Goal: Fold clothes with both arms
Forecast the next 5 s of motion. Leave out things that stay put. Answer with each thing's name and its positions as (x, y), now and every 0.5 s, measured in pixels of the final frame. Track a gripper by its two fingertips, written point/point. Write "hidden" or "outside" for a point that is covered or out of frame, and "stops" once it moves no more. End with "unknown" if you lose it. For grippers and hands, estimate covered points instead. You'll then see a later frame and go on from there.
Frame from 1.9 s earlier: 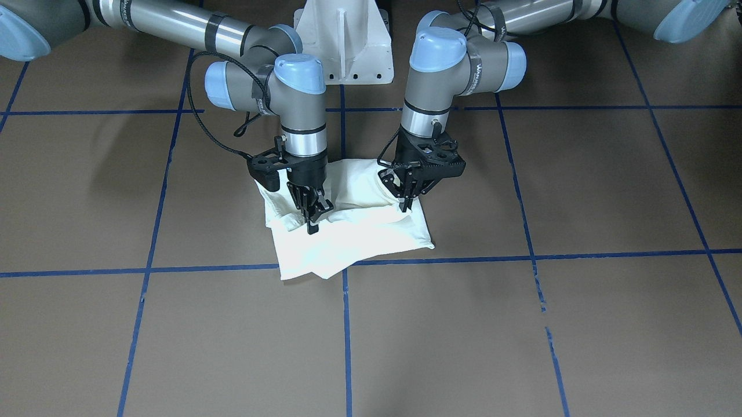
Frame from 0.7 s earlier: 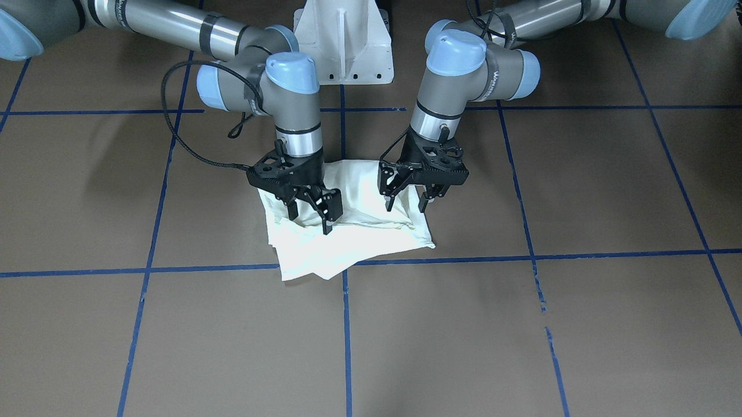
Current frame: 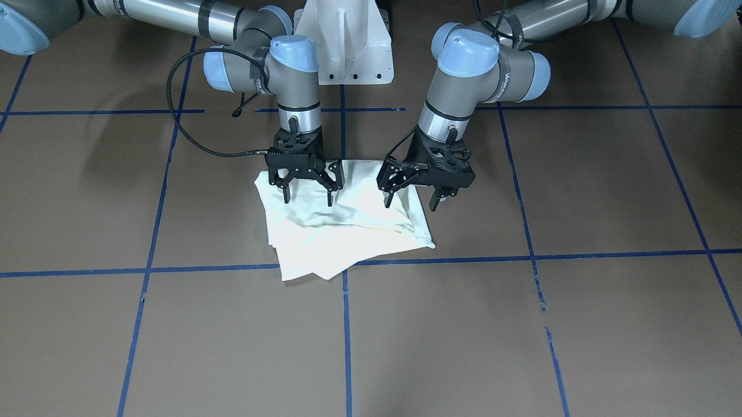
robot's left gripper: (429, 209)/(388, 206) (429, 209)/(388, 205) (429, 207)/(387, 203) (428, 206)/(386, 201) (422, 199)/(385, 185) (399, 187)/(367, 169) (391, 188)/(367, 171) (394, 188)/(375, 173) (403, 185)/(386, 171) (392, 174)/(388, 170) (385, 163)/(384, 162)
robot's right gripper: (329, 205)/(290, 202) (325, 226)/(284, 222) (302, 269)/(259, 262) (300, 301)/(254, 291) (314, 289)/(267, 282) (310, 286)/(263, 279) (307, 284)/(260, 277) stops

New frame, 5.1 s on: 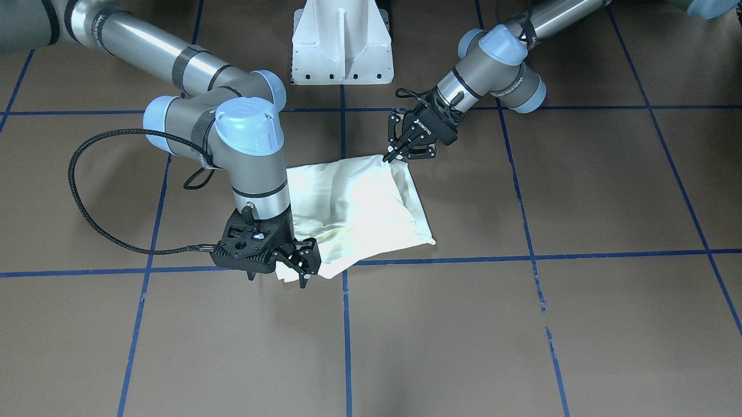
robot's left gripper: (384, 162)/(384, 162) (382, 151)/(382, 151) (396, 155)/(377, 141) (404, 165)/(375, 142) (399, 173)/(369, 151) (386, 167)/(368, 154) (378, 161)/(377, 160) (384, 159)/(374, 152) (403, 143)/(375, 119) (381, 148)/(352, 129) (375, 150)/(346, 137)

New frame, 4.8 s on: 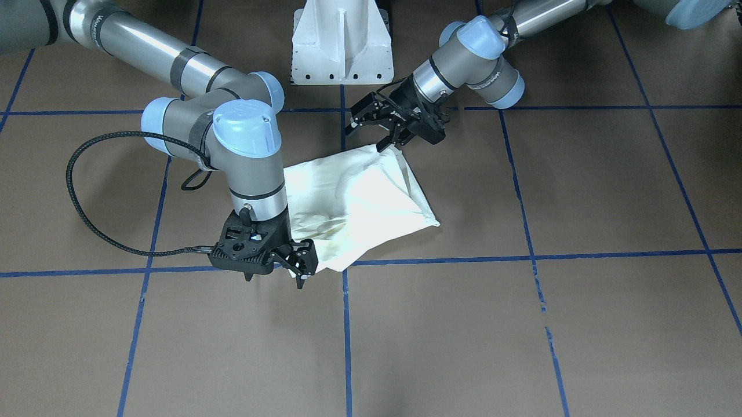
robot's left gripper: (375, 150)/(347, 135) (378, 156)/(349, 145) (382, 162)/(354, 151) (375, 151)/(346, 137) (384, 166)/(355, 155) (390, 175)/(361, 167) (390, 174)/(361, 166) (396, 170)/(365, 162) (441, 175)/(402, 166) (573, 189)/(527, 175) outside/(691, 176)
robot's right gripper: (300, 285)/(253, 278) (299, 285)/(253, 278) (299, 285)/(253, 278) (300, 285)/(253, 278) (298, 285)/(252, 278) (297, 284)/(250, 277) (297, 283)/(250, 276) (295, 278)/(248, 271) (226, 255)/(176, 254) (67, 229)/(8, 237) outside

